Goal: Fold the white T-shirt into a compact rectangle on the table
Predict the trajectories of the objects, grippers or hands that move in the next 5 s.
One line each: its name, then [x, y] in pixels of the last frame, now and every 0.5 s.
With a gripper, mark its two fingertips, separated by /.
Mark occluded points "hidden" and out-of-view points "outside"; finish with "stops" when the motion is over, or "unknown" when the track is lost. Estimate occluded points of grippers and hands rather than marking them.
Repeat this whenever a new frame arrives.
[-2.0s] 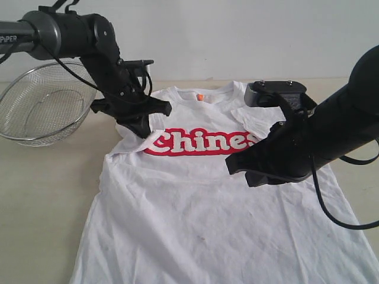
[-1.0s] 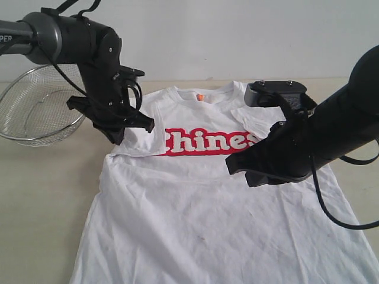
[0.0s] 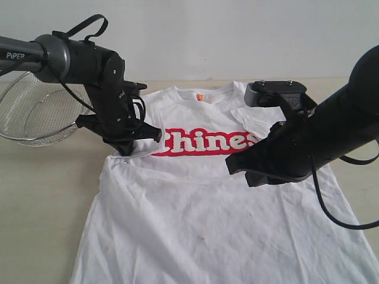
white T-shirt with red lettering: [219, 206] [219, 206] [214, 205] [211, 204] stops
robot's left gripper: [124, 156]/[126, 156] [119, 159]/[121, 159] [108, 156]/[110, 156] [97, 150]/[100, 150] [118, 120]/[120, 120] [85, 141]/[88, 141] [72, 179]/[74, 179] [75, 197]/[78, 196] [65, 268]/[68, 268] outside outside
robot's right gripper: [247, 181]/[247, 181] [247, 181]/[247, 181] [247, 181]/[247, 181] [247, 181]/[247, 181] [247, 181]/[247, 181] [247, 181]/[247, 181] [246, 164]/[246, 164] [259, 175]/[259, 175] [325, 193]/[326, 193] [340, 255]/outside outside

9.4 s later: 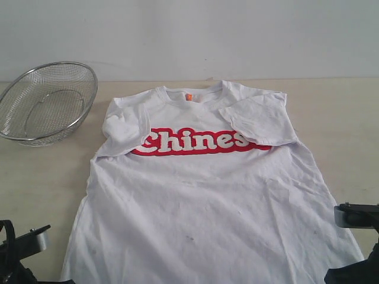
robot's left gripper: outside outside outside outside outside outside outside outside outside [41, 282]/[44, 282] [41, 281]/[44, 280]
robot's right gripper: outside outside outside outside outside [358, 269]/[358, 269] outside outside [342, 267]/outside [330, 281]/[376, 278] outside

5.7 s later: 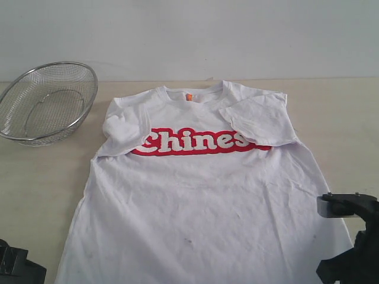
robot's left gripper: [41, 280]/[44, 280] [41, 280]/[44, 280] [41, 280]/[44, 280] [41, 280]/[44, 280] outside outside outside outside outside outside outside

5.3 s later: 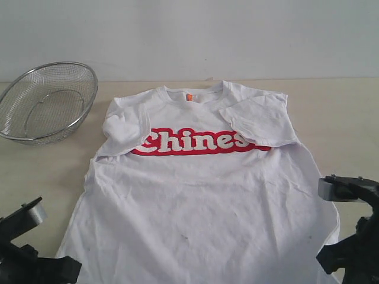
white T-shirt with red lettering: [204, 201] [202, 201] [199, 202] [197, 202] [197, 202] [197, 202] [197, 202] [197, 202] [197, 202] [196, 202] [194, 201]
robot's left gripper: outside outside outside outside outside outside outside outside outside outside [59, 251]/[61, 251]
robot's right gripper: outside outside [331, 276]/[332, 276] [352, 269]/[357, 269] [321, 275]/[365, 274] outside outside outside outside outside [314, 257]/[314, 257]

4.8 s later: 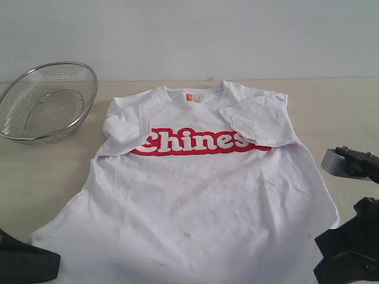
white T-shirt with red lettering: [195, 201] [192, 200] [194, 206] [211, 208] [214, 209] [215, 210] stops
robot's left gripper: [58, 269]/[60, 269] [45, 247]/[48, 246] [14, 271]/[16, 271] outside outside outside outside outside outside outside outside
robot's right gripper: [319, 281]/[319, 281] [315, 244]/[315, 244] [342, 258]/[342, 258] [358, 266]/[358, 266] [376, 274]/[376, 274] outside stops

